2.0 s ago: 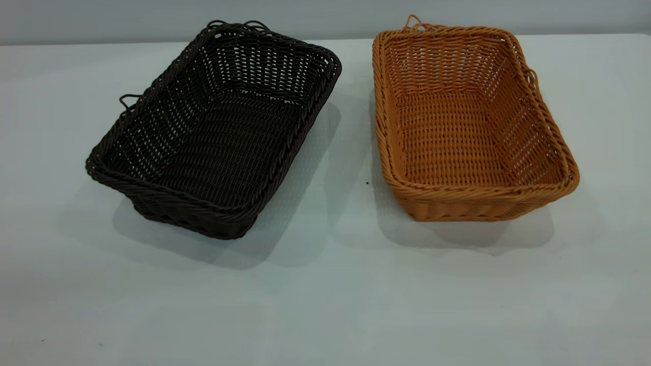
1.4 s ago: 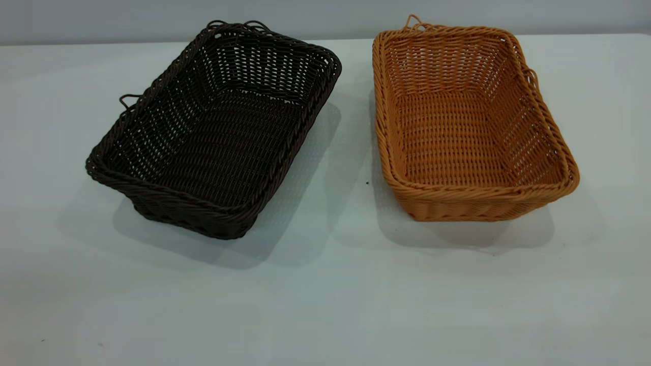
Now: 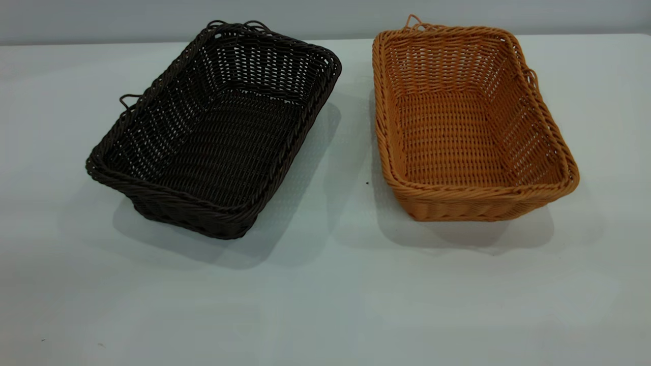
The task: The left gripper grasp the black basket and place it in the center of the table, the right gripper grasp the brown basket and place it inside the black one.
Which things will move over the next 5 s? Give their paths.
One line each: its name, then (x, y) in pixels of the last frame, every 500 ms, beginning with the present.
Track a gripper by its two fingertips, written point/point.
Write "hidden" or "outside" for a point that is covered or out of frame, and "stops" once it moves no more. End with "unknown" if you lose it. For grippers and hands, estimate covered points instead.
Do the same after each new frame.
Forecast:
black wicker basket: (216, 130) (216, 130) (216, 130) (216, 130) (216, 130) (218, 130) (221, 130) (224, 130) (256, 159) (265, 163) (276, 166)
brown wicker basket: (469, 123) (469, 123) (469, 123) (469, 123) (469, 123) (477, 99) (486, 71) (495, 42) (507, 6) (507, 5) (511, 2)
robot's left gripper: outside outside outside outside outside/(24, 3) (134, 50)/(174, 58) (172, 102)/(182, 105) (181, 83)/(185, 86) (266, 85)/(266, 90) (287, 85)/(287, 91) (296, 36)/(300, 66)
robot's right gripper: outside outside (441, 132)/(479, 197) (402, 158)/(426, 207) (445, 199)/(461, 243) (447, 199)/(462, 243) (452, 211)/(457, 225) (505, 121)/(509, 129) (529, 20)/(531, 31) (529, 16)/(530, 27) outside/(542, 2)

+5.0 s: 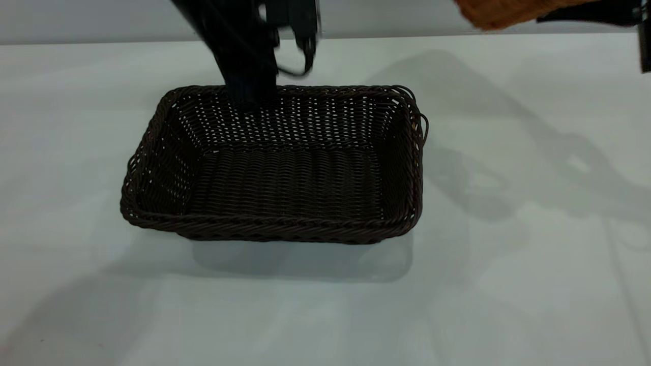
brown wicker basket: (511, 2) hidden (253, 69) (249, 112) (262, 126) (276, 139) stops
robot's left gripper: (296, 36)/(300, 66) outside outside outside outside outside outside outside outside outside outside
robot's right gripper: outside/(542, 2) outside/(539, 2) (379, 117)/(387, 122) (376, 161)/(384, 164) (380, 167)/(388, 168) (362, 140)/(403, 145) (398, 105)/(439, 103) outside outside outside outside

